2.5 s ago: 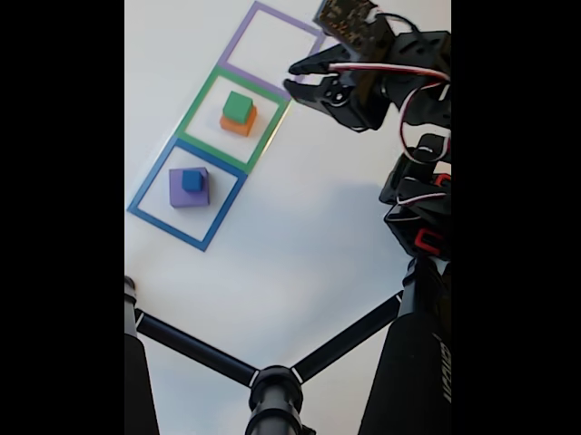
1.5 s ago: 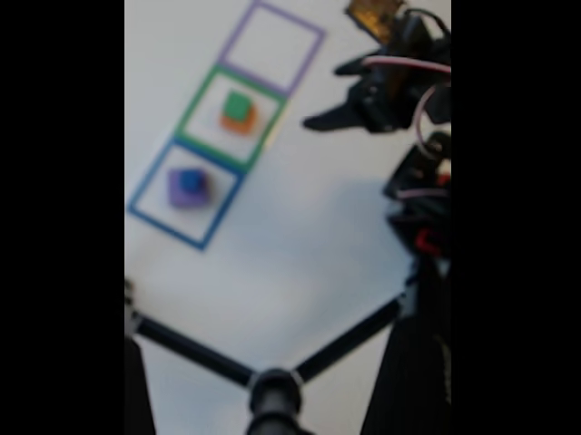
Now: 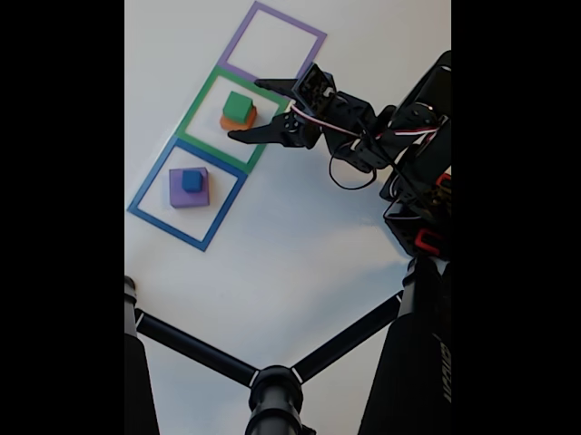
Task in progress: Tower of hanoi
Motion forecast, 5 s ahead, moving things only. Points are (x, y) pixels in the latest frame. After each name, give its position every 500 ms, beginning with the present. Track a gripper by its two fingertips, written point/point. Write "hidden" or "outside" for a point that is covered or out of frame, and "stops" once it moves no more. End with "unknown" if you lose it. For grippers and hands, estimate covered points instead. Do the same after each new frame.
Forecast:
green cube: (238, 108) (238, 108) (238, 108) (238, 108) (238, 108) (238, 108) (239, 107) (243, 100) (300, 57) (311, 42) (306, 36)
black robot gripper: (255, 82)/(229, 134) (249, 85)/(224, 136) (245, 87)/(221, 138) (244, 90)/(220, 141) (244, 92)/(223, 133) (243, 93)/(228, 119) (244, 93)/(229, 118) (249, 86)/(234, 112) (308, 44)/(287, 71) (319, 30)/(297, 55) (316, 25)/(293, 46)

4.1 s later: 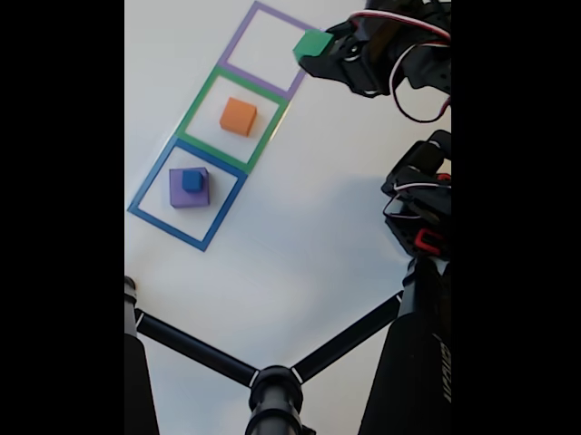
green cube: (314, 47) (310, 41) (306, 35) (301, 29) (286, 43) (282, 49) stops
black robot gripper: (322, 34)/(300, 62) (319, 29)/(297, 53) (315, 24)/(293, 44) (311, 19)/(289, 35) (296, 34)/(274, 51) (292, 39)/(271, 55) (290, 40)/(270, 56) (292, 30)/(270, 47) (297, 34)/(281, 49) (301, 53)/(294, 64) (293, 84)/(288, 97)

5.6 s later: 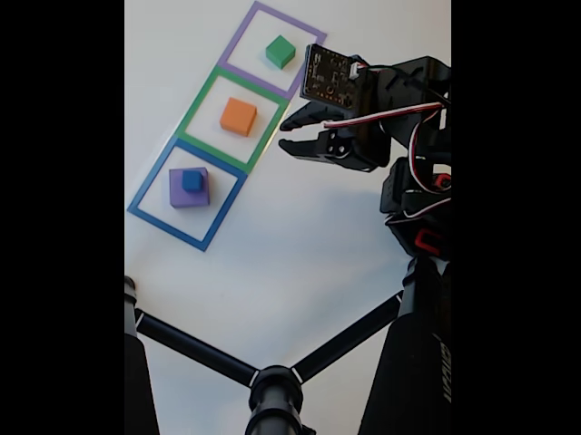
small blue cube: (192, 181) (192, 181) (192, 181) (192, 181) (192, 181) (192, 182) (192, 183) (193, 173) (188, 147) (271, 61) (324, 11)
black robot gripper: (281, 128)/(280, 143) (252, 153)/(248, 205) (227, 156)/(223, 212) (201, 160)/(199, 219) (192, 162)/(190, 220) (189, 166)/(187, 213) (190, 170)/(188, 200) (192, 160)/(189, 184) (188, 133)/(182, 160) (274, 46)/(260, 75) (329, 5)/(310, 22)

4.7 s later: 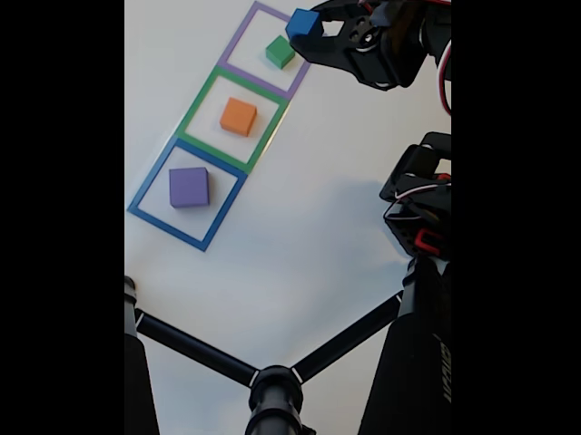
small blue cube: (304, 26) (338, 0) hidden hidden (329, 1) (320, 7) (306, 16) (292, 25) (283, 35) stops
black robot gripper: (309, 12)/(291, 42) (343, 0)/(323, 8) (358, 0)/(337, 5) (349, 0)/(328, 8) (340, 0)/(320, 11) (328, 4)/(309, 17) (314, 11)/(295, 24) (300, 18)/(281, 32) (290, 26)/(273, 41) (290, 32)/(273, 44) (290, 32)/(271, 44)

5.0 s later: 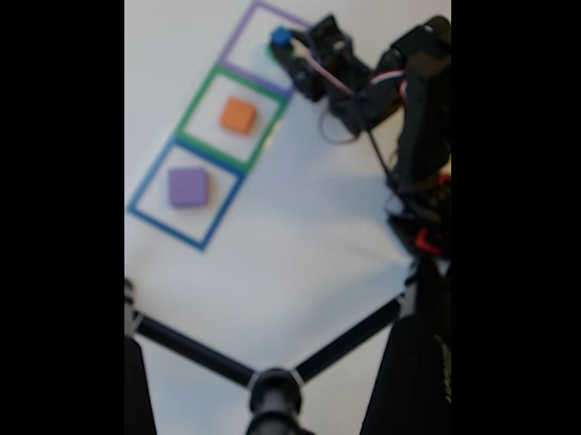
black robot gripper: (290, 32)/(271, 44) (298, 19)/(281, 32) (306, 7)/(290, 20) (295, 27)/(276, 53) (279, 55)/(256, 97) (263, 82)/(236, 141) (258, 77)/(229, 135) (253, 84)/(226, 140) (247, 93)/(223, 143) (244, 98)/(226, 130) (243, 89)/(224, 121)

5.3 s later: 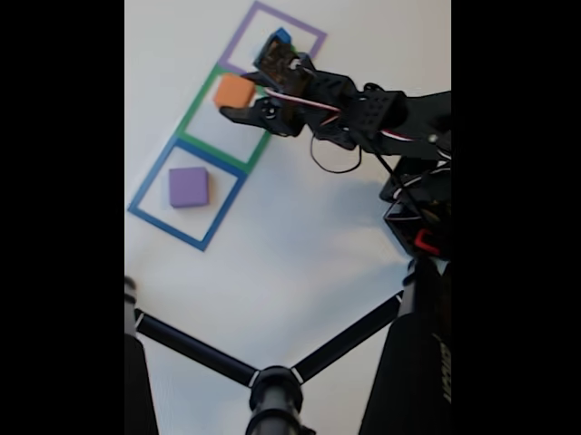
orange cube: (234, 93) (274, 99) (305, 109) (277, 131) (205, 164) (187, 174) (187, 178) (185, 182) (182, 185) stops
black robot gripper: (241, 76)/(221, 110) (276, 76)/(260, 123) (304, 80)/(292, 139) (272, 102)/(267, 160) (203, 143)/(197, 185) (184, 154)/(178, 193) (183, 159)/(177, 197) (182, 163)/(176, 200) (178, 166)/(172, 203) (178, 152)/(172, 194) (179, 141)/(172, 187)

